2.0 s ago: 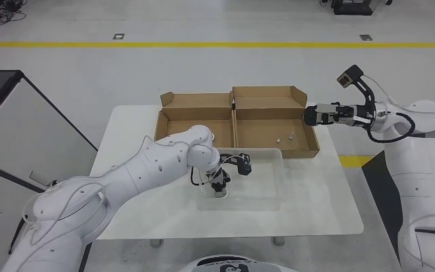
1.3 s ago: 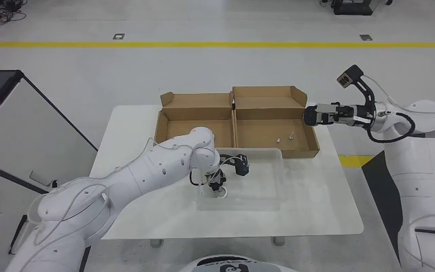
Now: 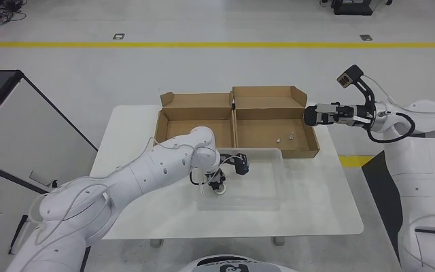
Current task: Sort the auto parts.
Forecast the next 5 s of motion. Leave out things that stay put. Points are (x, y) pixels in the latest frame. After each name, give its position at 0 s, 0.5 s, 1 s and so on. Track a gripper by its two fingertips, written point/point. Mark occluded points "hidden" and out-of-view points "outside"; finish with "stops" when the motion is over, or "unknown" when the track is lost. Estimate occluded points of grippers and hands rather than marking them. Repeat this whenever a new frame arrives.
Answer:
silver metal ring: (220, 189) (220, 189) (222, 184) (223, 163) (226, 159) (215, 149) (205, 139) (164, 169) (136, 187) (153, 176) (157, 173)
robot's left gripper: (218, 181)/(219, 191) (218, 180)/(218, 189) (221, 179)/(221, 180) (223, 158)/(223, 159) (229, 153)/(229, 153) (219, 146)/(219, 146) (211, 128)/(211, 129) (167, 154)/(166, 156) (134, 165)/(134, 167) (163, 155)/(163, 156) (163, 155)/(163, 156)

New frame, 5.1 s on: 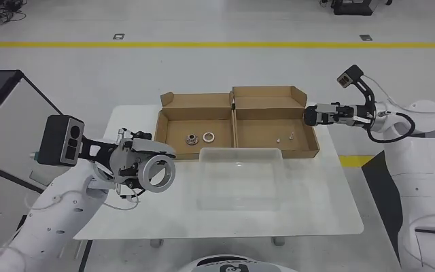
silver metal ring: (157, 173) (150, 171) (155, 169) (168, 167) (167, 165) (135, 159) (152, 164) (189, 156) (221, 144) (222, 139) (207, 133)
robot's left gripper: (163, 155)/(163, 156) (163, 155)/(163, 156) (110, 129)/(110, 131) (119, 126)/(118, 128) (178, 148)/(178, 150) (142, 140)/(142, 142) (151, 144)/(151, 146) (200, 158)/(200, 159) (226, 132)/(226, 133) (223, 130)/(224, 131) (208, 125)/(208, 126)

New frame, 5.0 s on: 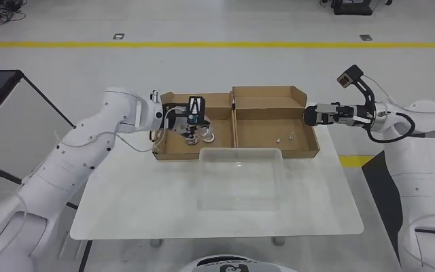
silver metal ring: (207, 133) (192, 133) (186, 133) (180, 139) (178, 140) stops
robot's left gripper: (208, 125)/(208, 126) (194, 127)/(194, 128) (186, 125)/(186, 125) (182, 133)/(182, 134) (180, 135)/(180, 135) (179, 136)/(179, 137) (178, 137)/(178, 138) (179, 128)/(176, 145) (188, 108)/(182, 142) (216, 97)/(216, 142) (191, 95)/(196, 152)

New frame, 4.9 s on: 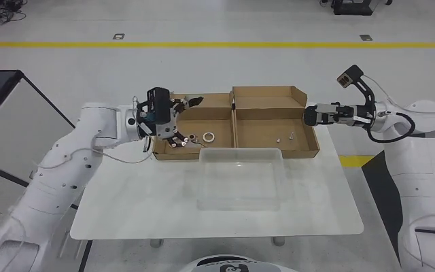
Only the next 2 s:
robot's left gripper: (199, 95)/(203, 150) (166, 100)/(175, 160) stops

